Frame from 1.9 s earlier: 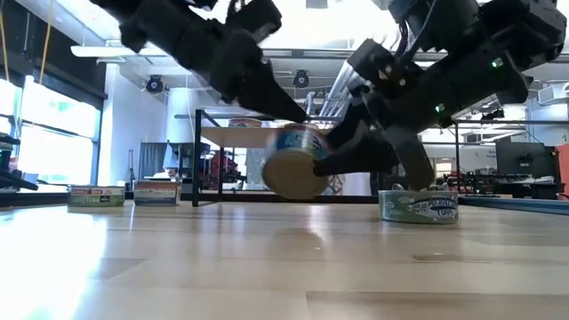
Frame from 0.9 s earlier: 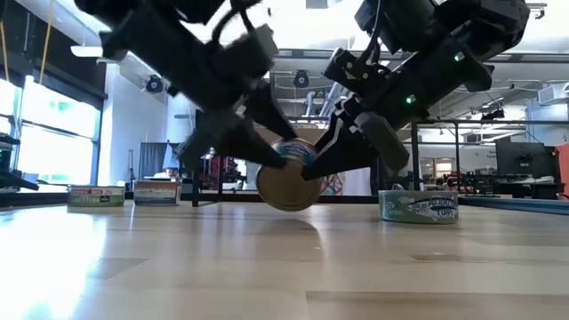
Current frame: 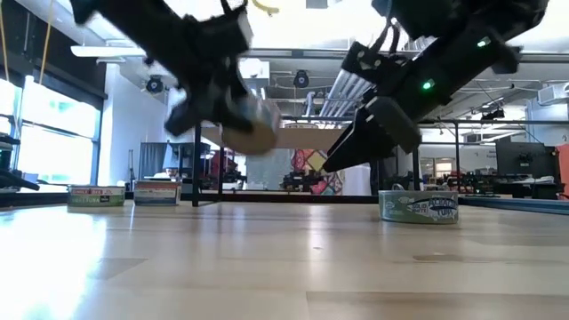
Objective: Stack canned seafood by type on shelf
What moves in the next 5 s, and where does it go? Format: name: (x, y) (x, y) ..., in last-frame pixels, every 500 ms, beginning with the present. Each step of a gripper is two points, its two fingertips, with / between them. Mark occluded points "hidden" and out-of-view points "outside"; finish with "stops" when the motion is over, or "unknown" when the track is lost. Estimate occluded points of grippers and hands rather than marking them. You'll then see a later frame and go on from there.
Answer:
blue and orange seafood can: (252, 125) (242, 92) (237, 108) (238, 112) (237, 118) stops
robot's left gripper: (254, 106)/(250, 123) (243, 80)/(242, 94) (243, 95)/(240, 114) (243, 101)/(241, 117) (241, 95)/(241, 110) (252, 56)/(251, 62) (199, 106)/(190, 111) outside (126, 163)/(126, 163) (91, 154)/(90, 154) (0, 204)/outside
robot's right gripper: (325, 168)/(328, 156) (326, 164)/(331, 152) (327, 165)/(332, 153) (327, 166)/(332, 153) (326, 164)/(331, 152) (412, 118)/(392, 113) (512, 100)/(456, 101) (425, 95)/(405, 88) (395, 84)/(384, 79) (353, 94)/(349, 90) (338, 117)/(335, 110)

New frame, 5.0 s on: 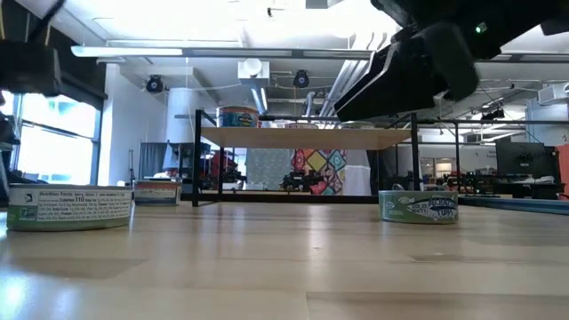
green and white Bumble Bee tuna can: (69, 208) (155, 208) (155, 208) (155, 208) (155, 208) (155, 208) (161, 208) (177, 207) (185, 208) (180, 210) (179, 211)
robot's left gripper: (0, 204)/outside (147, 147)/(147, 146) (128, 143)/(127, 143) (115, 194)/(115, 194) (110, 172)/(109, 173) (100, 151)/(99, 151) (91, 142)/(89, 142) (62, 113)/(59, 114) (135, 145)/(104, 169) (159, 163)/(123, 188) (136, 193)/(114, 204)
robot's right gripper: (338, 117)/(335, 110) (340, 121)/(329, 120) (243, 118)/(225, 116) (139, 152)/(142, 149) (122, 123)/(132, 128) (136, 166)/(152, 153) (159, 206)/(171, 196) (155, 187)/(156, 187) (155, 184)/(155, 184) (137, 149)/(137, 149) (112, 72)/(112, 72)

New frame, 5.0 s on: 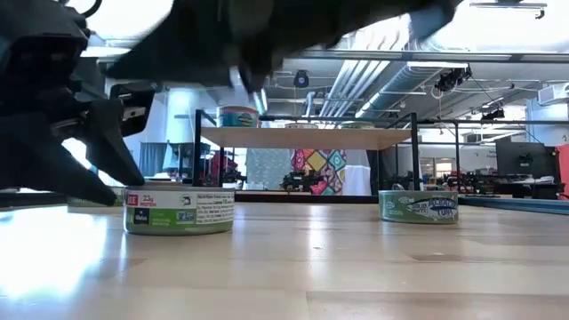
green and white Bumble Bee tuna can: (179, 211) (164, 210) (170, 191) (174, 189) (178, 187) (202, 169) (244, 124) (288, 80) (294, 99) (298, 115) (299, 122)
robot's left gripper: (136, 193)/(114, 204) (125, 188)/(124, 188) (138, 154)/(138, 154) (145, 149)/(145, 149) (160, 148)/(160, 148) (169, 128)/(169, 128) (120, 41)/(120, 41) (121, 62)/(121, 62) stops
robot's right gripper: (112, 72)/(112, 72) outside (162, 99)/(179, 94) (195, 156)/(196, 123) (190, 209)/(197, 162) (187, 190)/(194, 166) (268, 59)/(274, 49) (289, 98)/(292, 90) (293, 120)/(298, 109) (293, 114)/(299, 101) (292, 114)/(300, 101)

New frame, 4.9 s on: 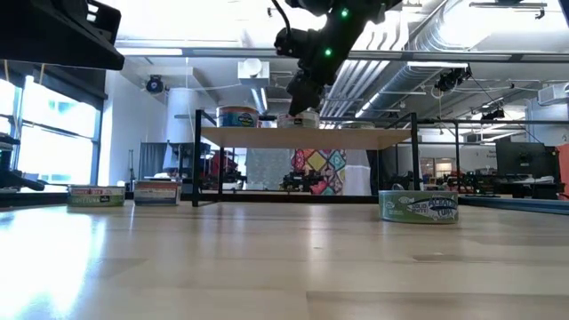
green albacore tuna can: hidden hidden hidden hidden hidden (425, 219) (251, 210) (245, 209) (248, 209) (246, 183) (233, 157)
robot's left gripper: (120, 62)/(120, 62) (115, 62)/(115, 62) (105, 57)/(105, 57) (107, 57)/(107, 57) (108, 56)/(108, 56) (108, 56)/(108, 56) (111, 67)/(111, 67) (179, 134)/(179, 134) (184, 139)/(184, 139) (172, 135)/(172, 135) (133, 104)/(124, 107)
robot's right gripper: (292, 114)/(299, 101) (294, 86)/(305, 74) (439, 25)/(425, 39) outside outside (379, 204)/(379, 205) (240, 70)/(244, 77) (278, 219)/(264, 191) (263, 220)/(263, 218) (244, 162)/(244, 162) (218, 119)/(218, 119)

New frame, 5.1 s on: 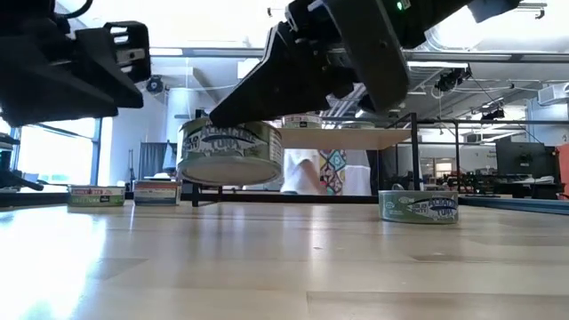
green albacore tuna can: (230, 152) (232, 157) (233, 162) (235, 172) (254, 165) (267, 151) (313, 125) (359, 100) (366, 116) (363, 119) (366, 122)
robot's left gripper: (139, 103)/(117, 111) (224, 133)/(197, 181) (215, 152)/(203, 177) (219, 162)/(206, 183) (241, 152)/(233, 169) (243, 146)/(234, 165) (220, 160)/(211, 184) (219, 166)/(210, 185) (219, 166)/(211, 185) (217, 171)/(208, 189) (216, 173)/(206, 191)
robot's right gripper: (217, 118)/(217, 118) (217, 118)/(217, 118) (214, 110)/(214, 110) (246, 104)/(241, 85) (272, 139)/(267, 112) (265, 158)/(264, 143) (344, 64)/(339, 54) (367, 80)/(364, 73) (365, 117)/(363, 108) (355, 99)/(357, 90) (358, 113)/(363, 110)

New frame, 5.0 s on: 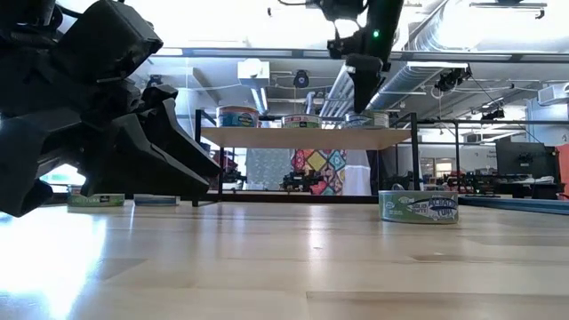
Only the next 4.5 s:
robot's left gripper: (216, 173)/(206, 191) (216, 174)/(206, 191) (216, 173)/(206, 190) (216, 174)/(206, 191) (217, 174)/(206, 190) (216, 174)/(206, 190) (216, 175)/(206, 190) (202, 166)/(191, 180) (206, 165)/(198, 179) (228, 185)/(221, 193)
robot's right gripper: (358, 113)/(363, 110) (351, 106)/(356, 104) (354, 126)/(355, 126) (357, 123)/(357, 123) (301, 109)/(301, 109) (300, 126)/(300, 126) (302, 103)/(302, 103) (264, 48)/(264, 48) outside outside

